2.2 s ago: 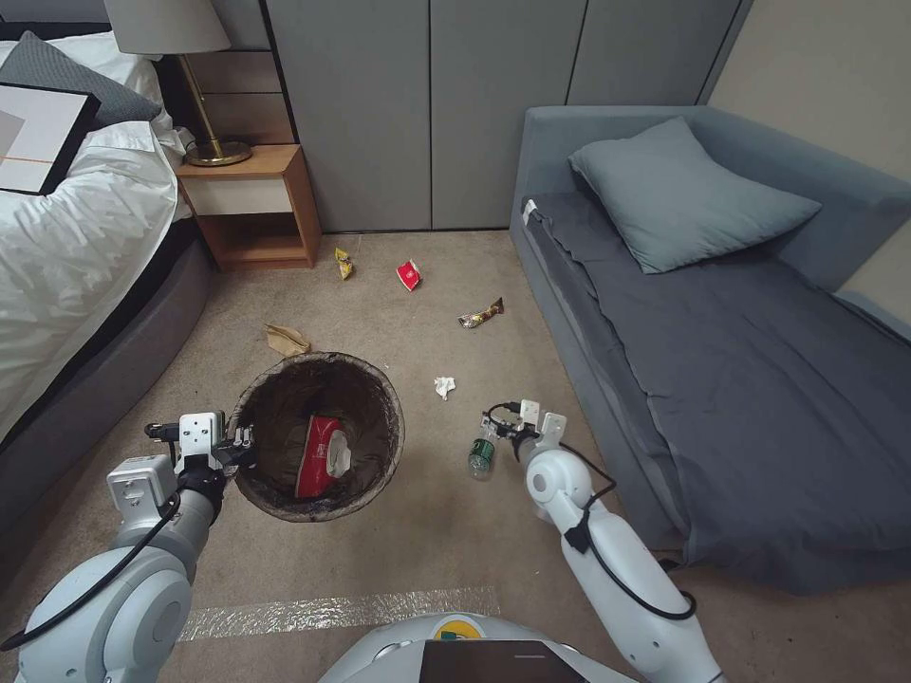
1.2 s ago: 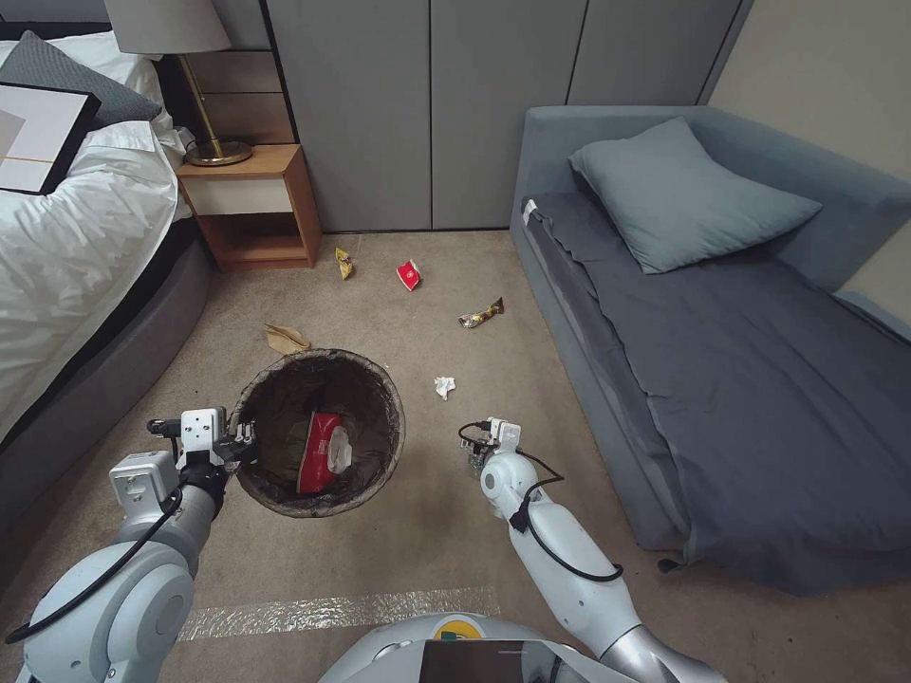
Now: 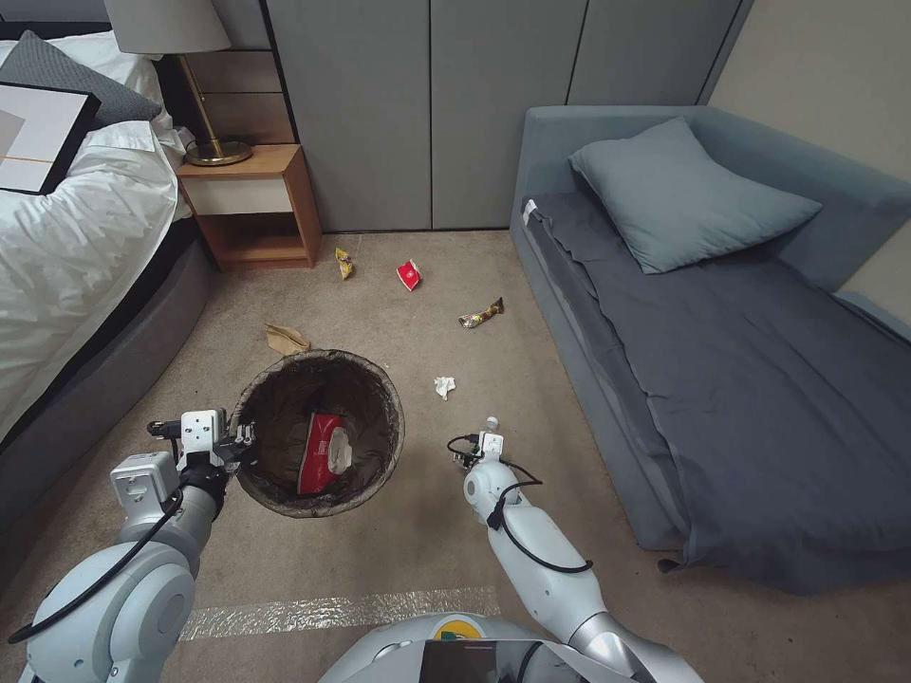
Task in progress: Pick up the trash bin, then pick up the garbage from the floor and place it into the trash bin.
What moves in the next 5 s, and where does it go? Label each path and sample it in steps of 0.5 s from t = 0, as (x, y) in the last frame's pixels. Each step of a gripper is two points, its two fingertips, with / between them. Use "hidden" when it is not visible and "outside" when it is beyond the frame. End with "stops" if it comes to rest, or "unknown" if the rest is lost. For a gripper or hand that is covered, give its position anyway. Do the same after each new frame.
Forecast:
plastic bottle with green label: (484, 450) (481, 447) (497, 420) (505, 337) (446, 356) (386, 374) (338, 395) (336, 425) (322, 470) (320, 477) (316, 475)
robot's right gripper: (495, 459)/(459, 452) (484, 458)/(469, 455) (499, 426)/(488, 425) (510, 354)/(498, 355) (476, 323)/(463, 328) (387, 374)/(374, 385) (357, 417)/(343, 432) (362, 418)/(335, 447) (376, 393)/(326, 443) (426, 328)/(374, 365) (541, 325)/(486, 345)

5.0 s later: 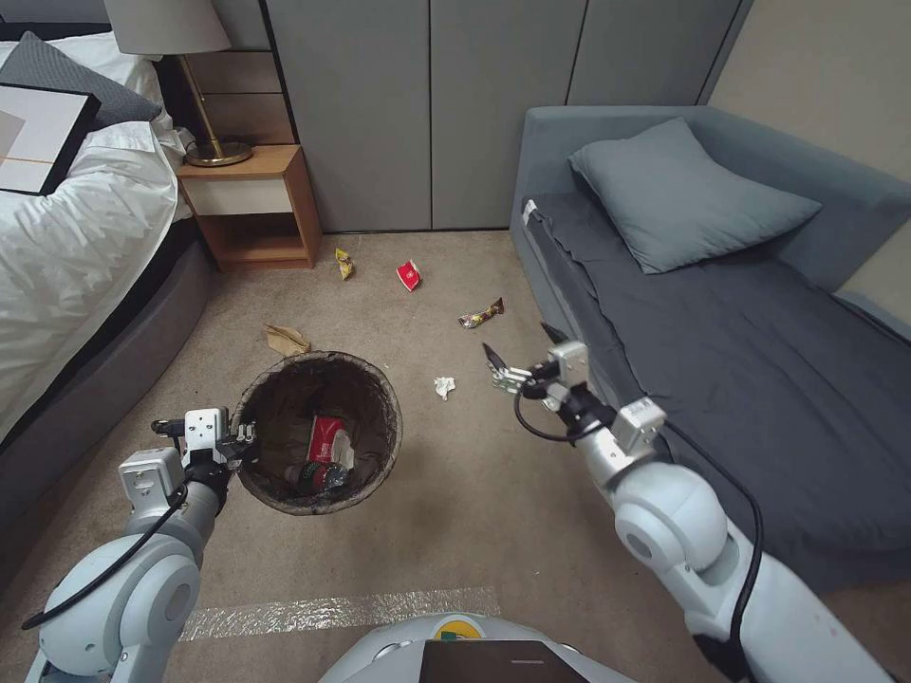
crumpled white tissue: (444, 387) (444, 387) (444, 392) (444, 397) (444, 409) (444, 426) (444, 448) (444, 469) (444, 481) stops
long brown and gold snack wrapper: (481, 314) (481, 314) (482, 318) (482, 322) (483, 330) (484, 341) (485, 355) (486, 369) (487, 376) stops
robot's right gripper: (541, 325)/(486, 345) (597, 370)/(537, 376) (602, 377)/(541, 382) (593, 379)/(533, 385) (590, 380)/(531, 386) (590, 380)/(531, 386) (589, 379)/(529, 385) (589, 379)/(530, 385) (584, 379)/(526, 386) (544, 390)/(497, 408) (520, 415)/(482, 439)

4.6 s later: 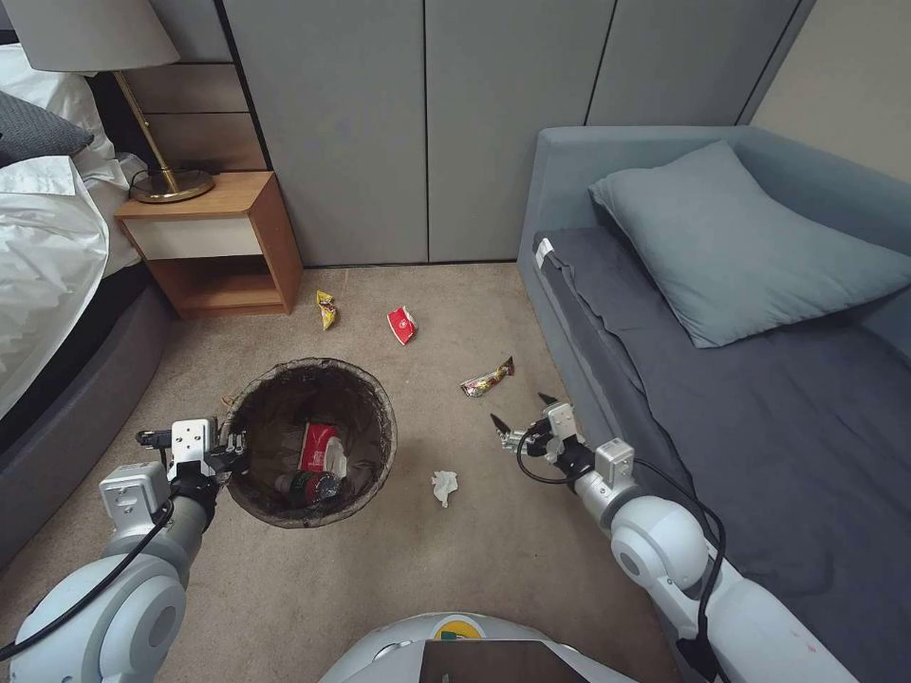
robot's right gripper: (536, 398)/(492, 418) (512, 419)/(476, 443) (483, 439)/(449, 466) (472, 452)/(439, 478) (447, 454)/(413, 481) (442, 474)/(407, 500) (449, 480)/(415, 505) (454, 476)/(420, 501) stops

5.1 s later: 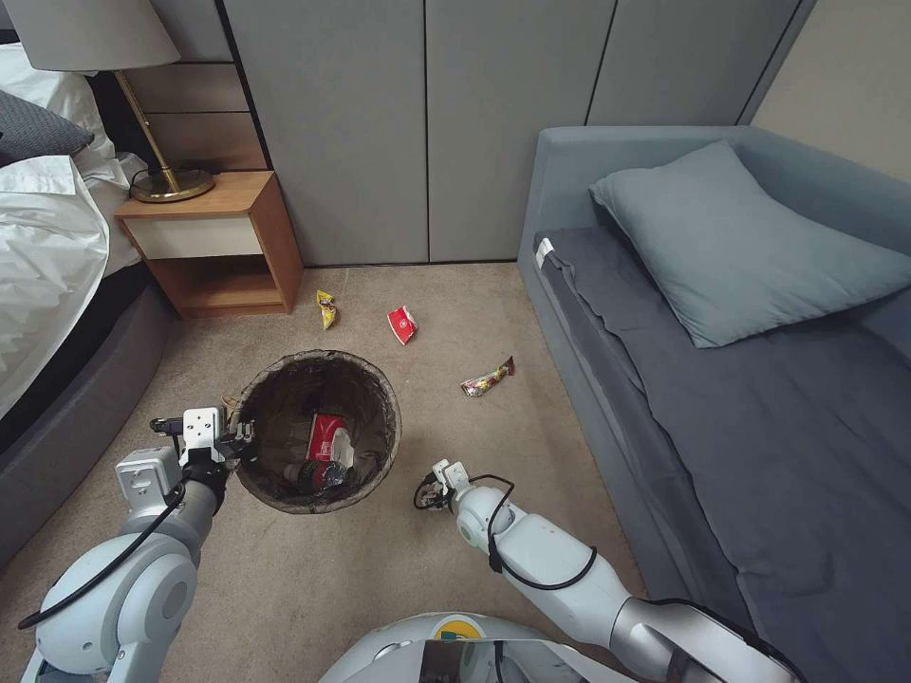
crumpled white tissue: hidden hidden hidden hidden (456, 407) (446, 350) (387, 353) (354, 396) (327, 434) (323, 451) (317, 452)
robot's right gripper: (454, 480)/(426, 500) (446, 484)/(434, 491) (442, 486)/(442, 486) (436, 457)/(436, 457) (459, 397)/(459, 397) (441, 337)/(440, 337) (382, 345)/(381, 345) (347, 402)/(347, 403) (323, 423)/(322, 424) (337, 406)/(304, 432) (357, 377)/(303, 415)

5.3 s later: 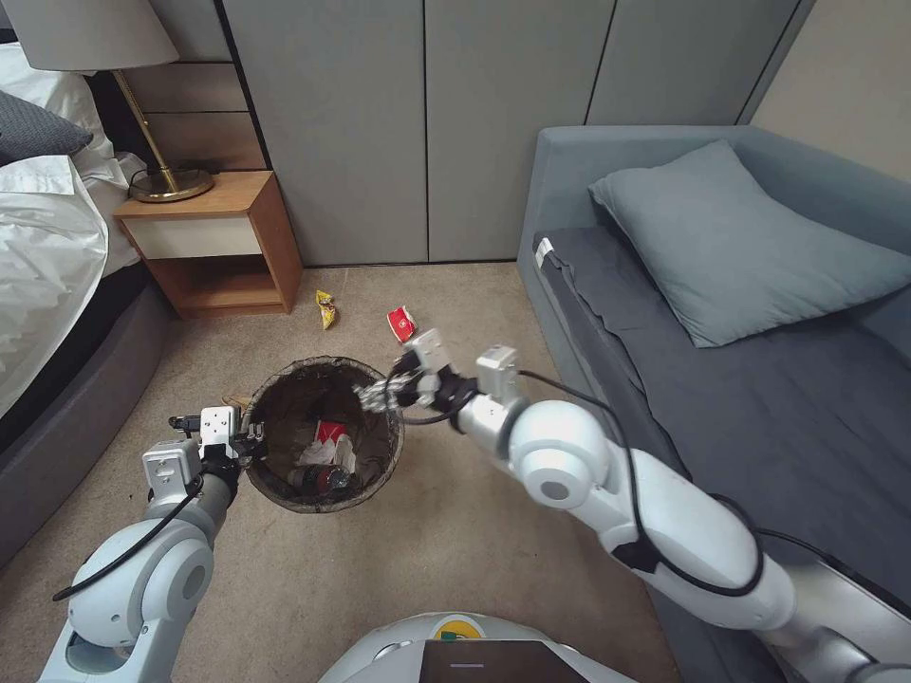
long brown and gold snack wrapper: hidden (487, 379) (487, 379) (487, 379) (487, 382) (489, 392) (492, 406) (494, 423) (496, 440) (499, 456) (499, 463)
robot's right gripper: (404, 343)/(352, 374) (530, 335)/(478, 350) (603, 362)/(544, 366) (622, 388)/(560, 389) (619, 388)/(558, 389) (615, 389)/(555, 391) (613, 390)/(553, 392) (613, 391)/(553, 393) (610, 392)/(551, 394) (606, 394)/(547, 396) (585, 399)/(532, 396)

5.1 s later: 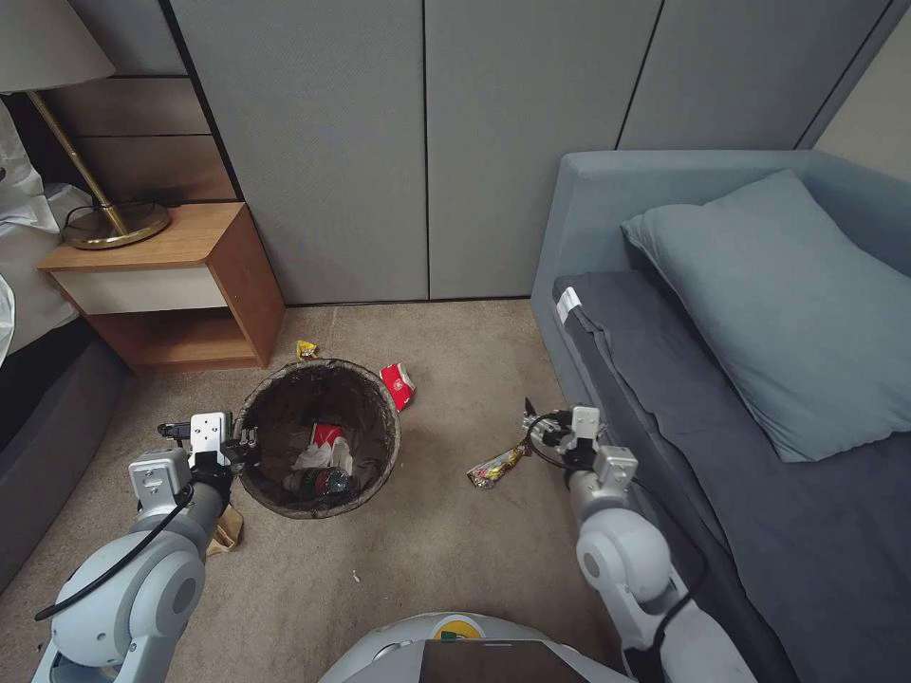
long brown and gold snack wrapper: (500, 464) (500, 464) (500, 464) (500, 464) (500, 464) (500, 464) (502, 458) (503, 454) (500, 446) (507, 390) (517, 322)
robot's right gripper: (574, 409)/(524, 403) (544, 444)/(500, 433) (522, 454)/(480, 443) (521, 457)/(481, 445) (513, 456)/(473, 447) (520, 464)/(480, 455) (520, 470)/(481, 461) (508, 467)/(482, 461) (500, 461)/(496, 460) (515, 407)/(515, 407) (513, 337)/(513, 337)

